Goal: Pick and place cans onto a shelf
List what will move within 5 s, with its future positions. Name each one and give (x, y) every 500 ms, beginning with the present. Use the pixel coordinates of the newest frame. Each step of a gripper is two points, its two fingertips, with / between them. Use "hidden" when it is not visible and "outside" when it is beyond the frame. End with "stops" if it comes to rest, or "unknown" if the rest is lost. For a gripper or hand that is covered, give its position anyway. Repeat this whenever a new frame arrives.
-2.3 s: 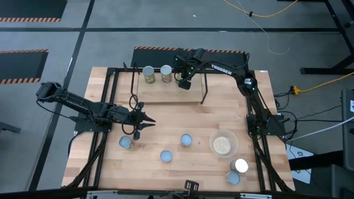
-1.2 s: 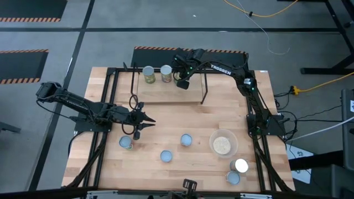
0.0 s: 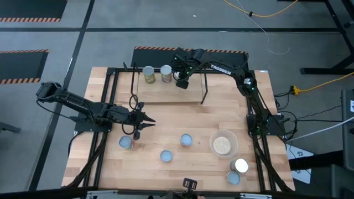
robot's right gripper: (181, 78)/(181, 76) (180, 71)/(181, 69) (186, 67)/(188, 65) (184, 71)/(187, 68) (183, 73)/(186, 71) (183, 70)/(183, 70) (182, 68)/(182, 68) (182, 67)/(182, 67) (182, 67)/(182, 67) (181, 68)/(182, 65) (184, 70)/(185, 66)

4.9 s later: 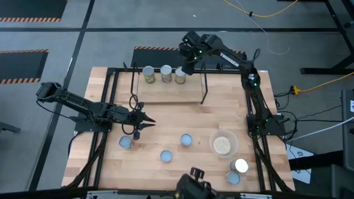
robot's right gripper: (184, 67)/(185, 63) (183, 100)/(183, 96) (191, 131)/(191, 127) (195, 140)/(194, 136) (191, 145)/(189, 141) (191, 148)/(189, 144) (189, 144)/(189, 144) (183, 134)/(182, 134) (177, 99)/(177, 99) (179, 95)/(179, 95) (180, 93)/(180, 93)

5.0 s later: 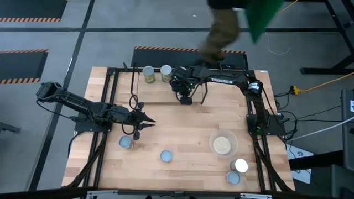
robot's left gripper: (156, 122)/(156, 125) (156, 122)/(156, 125) (156, 122)/(156, 125) (157, 123)/(157, 125) (141, 137)/(141, 138) (127, 147)/(128, 148) (124, 143)/(127, 145) (127, 142)/(130, 145) (128, 142)/(131, 145) (130, 144)/(131, 145) (139, 147)/(139, 147)
robot's right gripper: (180, 93)/(180, 93) (181, 93)/(181, 92) (180, 93)/(180, 92) (180, 96)/(180, 94) (181, 119)/(180, 117) (179, 123)/(178, 121) (179, 123)/(178, 121) (179, 123)/(178, 121) (180, 123)/(179, 121) (192, 123)/(191, 121) (199, 124)/(198, 122)

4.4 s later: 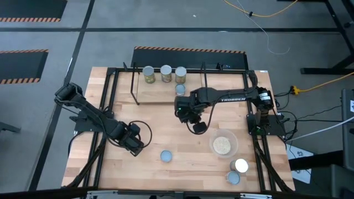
can with red label: hidden hidden hidden (156, 97) (151, 90) stops
robot's left gripper: (129, 143)/(131, 145) (135, 146)/(135, 146) (152, 128)/(153, 129) (153, 97)/(153, 97) (149, 90)/(149, 90) (151, 92)/(151, 92) (151, 91)/(151, 93) (151, 91)/(151, 94) (150, 91)/(150, 93) (160, 96)/(160, 99) (170, 126)/(172, 129)
robot's right gripper: (190, 122)/(189, 120) (200, 124)/(200, 123) (195, 123)/(194, 122) stops

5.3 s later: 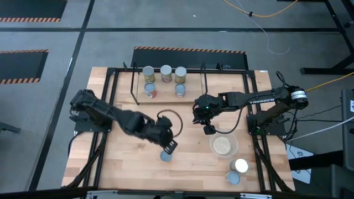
short can with orange label: (166, 156) hidden hidden hidden hidden hidden hidden hidden (167, 92) stops
robot's left gripper: (169, 138)/(171, 140) (169, 151)/(172, 152) (171, 155)/(174, 156) (171, 155)/(174, 156) (169, 157)/(172, 158) (169, 156)/(169, 156) (168, 143)/(168, 143) (170, 111)/(170, 111) (167, 95)/(167, 95) stops
robot's right gripper: (194, 124)/(193, 122) (193, 124)/(193, 122) (192, 124)/(192, 122) (192, 124)/(192, 122) (192, 124)/(192, 122) (192, 124)/(192, 122) (199, 120)/(199, 119) (205, 116)/(205, 114) stops

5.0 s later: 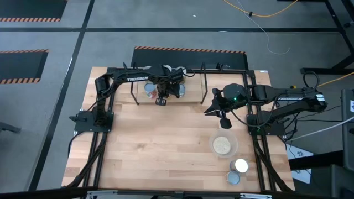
robot's left gripper: (166, 96)/(166, 96) (166, 96)/(166, 97) (167, 95)/(167, 97) (167, 96)/(167, 98) (174, 112)/(173, 114) (176, 125)/(175, 127) stops
robot's right gripper: (205, 115)/(205, 113) (205, 115)/(205, 113) (205, 115)/(205, 113) (211, 122)/(210, 120) (224, 143)/(225, 142) (233, 157)/(234, 156) (236, 167)/(237, 165) (234, 166)/(235, 165) (234, 166)/(235, 165) (235, 166)/(236, 165) (236, 165)/(240, 162)

